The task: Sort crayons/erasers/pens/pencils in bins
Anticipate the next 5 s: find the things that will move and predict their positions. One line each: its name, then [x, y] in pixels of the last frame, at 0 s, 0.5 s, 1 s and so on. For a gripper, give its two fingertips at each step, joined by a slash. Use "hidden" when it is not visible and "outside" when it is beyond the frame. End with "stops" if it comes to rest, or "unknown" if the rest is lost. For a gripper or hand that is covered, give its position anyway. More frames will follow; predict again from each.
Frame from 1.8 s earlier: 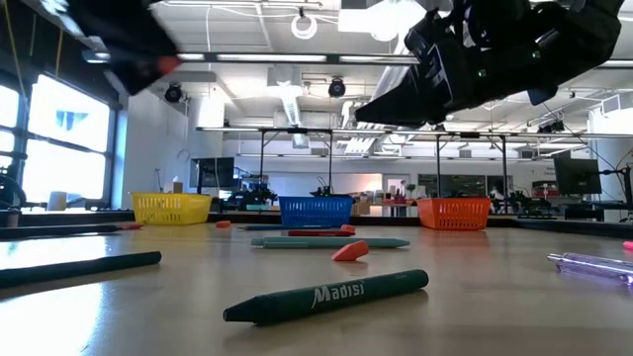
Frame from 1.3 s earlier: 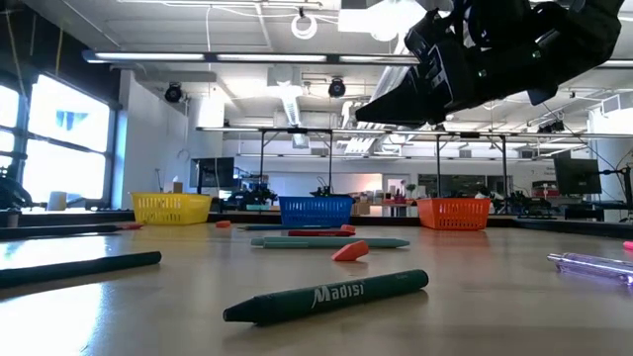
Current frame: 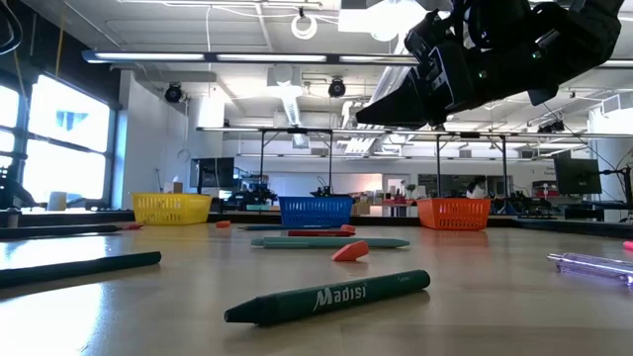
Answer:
pale green pen: [330, 242] [330, 242] [330, 242] [330, 242] [330, 242] [330, 242] [330, 242] [330, 242] [331, 238] [336, 217] [356, 162]
robot's left gripper: outside outside outside outside [250, 59]/[249, 59] [258, 135]/[258, 135] [251, 138]/[251, 138] [254, 144]/[254, 144] [254, 144]/[254, 144] [255, 144]/[255, 144] [243, 155]/[243, 155]
robot's right gripper: [357, 119]/[357, 119] [357, 119]/[357, 120] [357, 119]/[357, 119] [351, 92]/[351, 92] [354, 80]/[354, 80] [362, 130]/[362, 131] [373, 132]/[374, 138] [383, 224]/[381, 224] [390, 253]/[388, 251] [391, 244]/[391, 243] [382, 158]/[382, 159]

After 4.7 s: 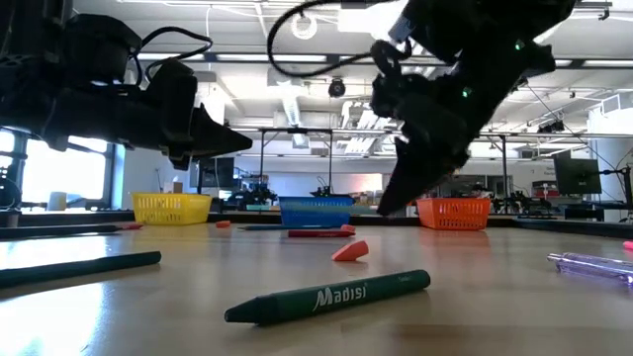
pale green pen: [338, 209] [368, 132] [445, 139] hidden hidden hidden hidden hidden hidden hidden hidden
robot's left gripper: [253, 145]/[253, 145] [243, 157]/[243, 157] [243, 157]/[243, 157] [242, 160]/[242, 160] [242, 160]/[242, 160] [242, 161]/[242, 161] [242, 161]/[242, 161] [242, 161]/[242, 161] [263, 162]/[263, 162] [278, 167]/[278, 167] [133, 186]/[133, 186]
robot's right gripper: [382, 212]/[383, 212] [401, 134]/[402, 134] [466, 146]/[468, 145] [478, 185]/[479, 184] [475, 194]/[476, 194] [468, 206]/[470, 206] [464, 208]/[472, 207] [435, 167]/[436, 167] [401, 140]/[401, 140] [399, 129]/[399, 129] [399, 127]/[399, 127]

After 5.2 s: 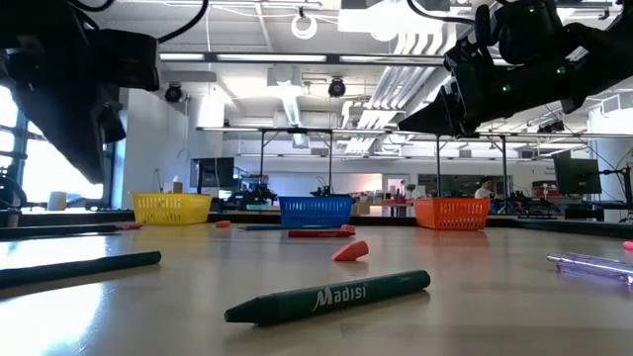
robot's left gripper: [104, 185]/[104, 185] [26, 125]/[25, 124] [22, 159]/[21, 157] outside [13, 236]/[38, 233] outside/[9, 281] outside outside outside outside outside
robot's right gripper: [399, 127]/[399, 127] [398, 124]/[398, 124] [388, 101]/[388, 101] [388, 99]/[388, 99] [388, 84]/[388, 84] [389, 87]/[389, 87] stops

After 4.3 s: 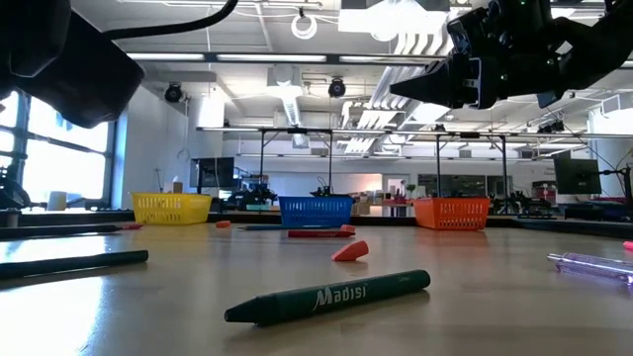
dark green pencil: [65, 264] [75, 266] [85, 268] [89, 253] [89, 242] [83, 242] [77, 243] [74, 243] [71, 243] [74, 243] [78, 241]
robot's left gripper: outside outside outside [12, 210]/[12, 210] [78, 215]/[78, 215] [189, 158]/[190, 157] [143, 234]/[149, 237] [142, 226]/[150, 228] [73, 245]/[89, 252] [71, 262]/[73, 263] [93, 246]/[93, 246]

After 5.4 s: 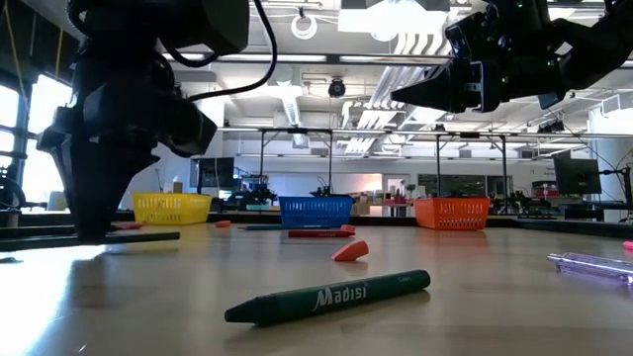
dark green pencil: [81, 240] [133, 167] [184, 158] [191, 157] [184, 175] [176, 194] hidden hidden hidden hidden hidden
robot's left gripper: [101, 241]/[102, 241] [166, 163]/[166, 163] [200, 149]/[200, 149] [198, 150]/[198, 150] [189, 166]/[189, 166] [180, 183]/[180, 183] [171, 189]/[175, 190] [178, 161]/[189, 163] [271, 131]/[271, 131] [301, 128]/[301, 128] [312, 154]/[312, 154]
robot's right gripper: [391, 97]/[391, 97] [391, 98]/[391, 98] [391, 100]/[391, 100] [393, 106]/[393, 106] [394, 109]/[394, 109] [392, 106]/[392, 106] [390, 98]/[390, 98] [398, 124]/[398, 124] [408, 151]/[408, 151] [414, 166]/[414, 166] [387, 126]/[387, 126]

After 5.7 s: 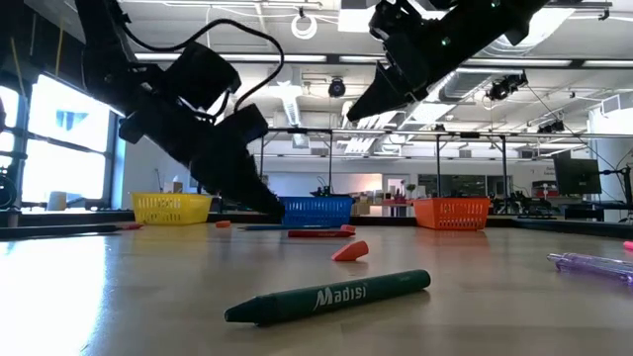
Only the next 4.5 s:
red crayon: [321, 233] [321, 233] [318, 233] [317, 228] [325, 214] [326, 210] [325, 208] [323, 190] [321, 164] hidden
robot's left gripper: [285, 215]/[286, 215] [298, 235]/[300, 237] [295, 238]/[295, 238] [294, 225]/[294, 225] [304, 212]/[304, 212] [306, 210]/[306, 210] [308, 199]/[308, 197] [279, 153]/[279, 146] [262, 150]/[262, 145] [262, 150]/[262, 146]
robot's right gripper: [349, 119]/[349, 119] [350, 120]/[350, 120] [351, 123]/[351, 123] [366, 178]/[367, 178] [349, 208]/[350, 207] [349, 212]/[349, 211] [348, 211]/[348, 210] [342, 199]/[343, 199] [333, 179]/[334, 178] [329, 206]/[330, 206]

